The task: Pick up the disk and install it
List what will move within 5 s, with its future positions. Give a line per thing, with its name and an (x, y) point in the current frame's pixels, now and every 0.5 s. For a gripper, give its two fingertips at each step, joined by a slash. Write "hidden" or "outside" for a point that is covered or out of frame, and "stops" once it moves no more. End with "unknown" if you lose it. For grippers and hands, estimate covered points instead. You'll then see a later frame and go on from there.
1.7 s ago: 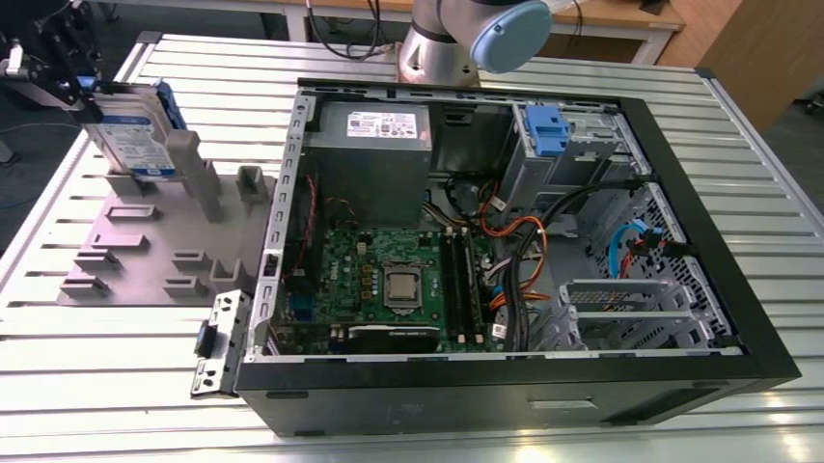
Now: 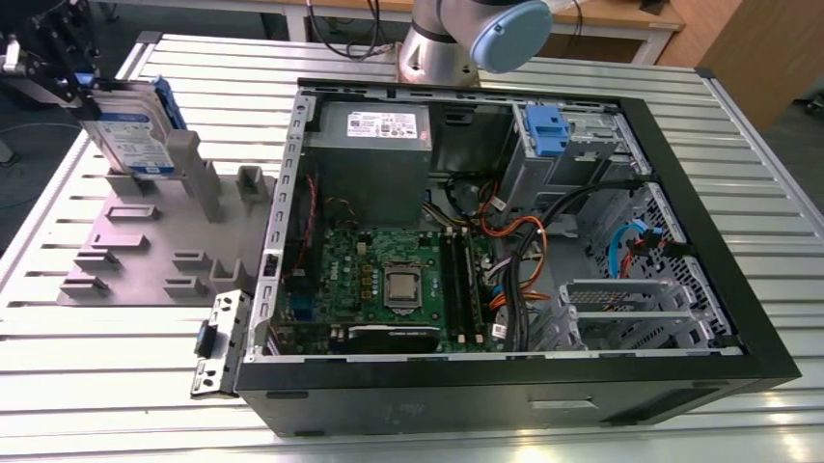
gripper: (100, 102)/(91, 118) (99, 101)/(90, 117) (98, 98)/(88, 114) (96, 96)/(87, 111) (96, 95)/(86, 110) (95, 93)/(85, 109) (95, 93)/(85, 108) stops

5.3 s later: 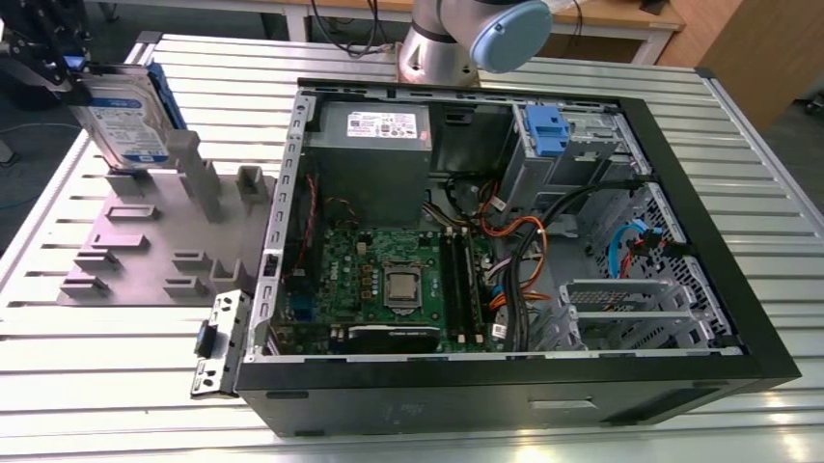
hard disk in blue caddy: (135, 118) (134, 117) (133, 115) (132, 114) (131, 113) (131, 112) (131, 111) (130, 109) (128, 107) stops
gripper: (91, 88)/(82, 103) (91, 87)/(81, 102) (90, 85)/(80, 100) (88, 82)/(78, 98) (87, 81)/(77, 96) (87, 80)/(77, 96) (87, 80)/(76, 95) (85, 77)/(75, 93) (82, 73)/(72, 88) stops

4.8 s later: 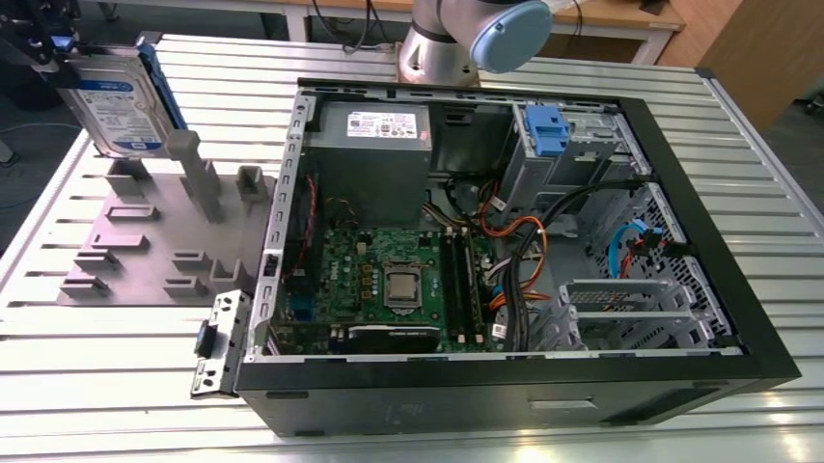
hard disk in blue caddy: (126, 103) (125, 100) (124, 98) (123, 96) (122, 95) (122, 95) (121, 93) (120, 90) (119, 89) (116, 84) (110, 72)
gripper: (81, 70)/(70, 86) (81, 70)/(70, 86) (78, 66)/(68, 82) (77, 63)/(66, 79) (76, 63)/(65, 78) (76, 63)/(65, 78) (75, 60)/(64, 75) (73, 57)/(62, 73) (73, 57)/(62, 72) (71, 54)/(60, 69) (62, 38)/(50, 54)

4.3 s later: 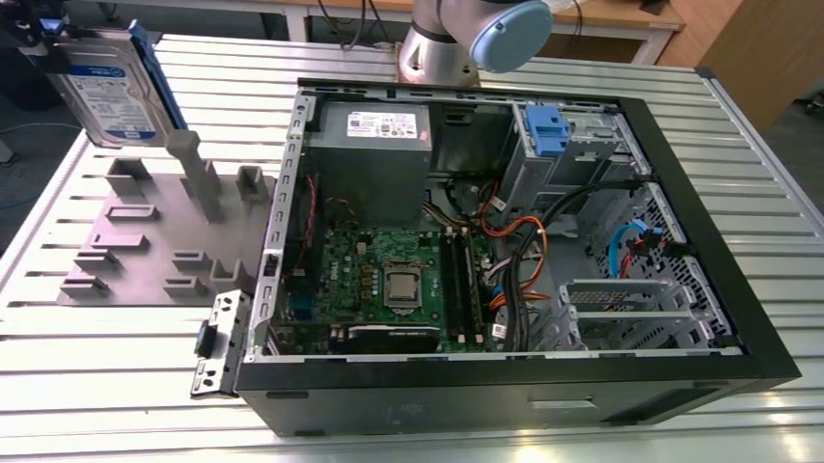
hard disk in blue caddy: (118, 89) (113, 76) (107, 64) (98, 48) (92, 34) (86, 24) (81, 25) (76, 24) (70, 13) (75, 7) (88, 5)
gripper: (72, 56)/(61, 71) (66, 46)/(55, 61) (55, 26)/(42, 42) (43, 7)/(29, 22) outside/(18, 5) outside outside outside outside outside outside

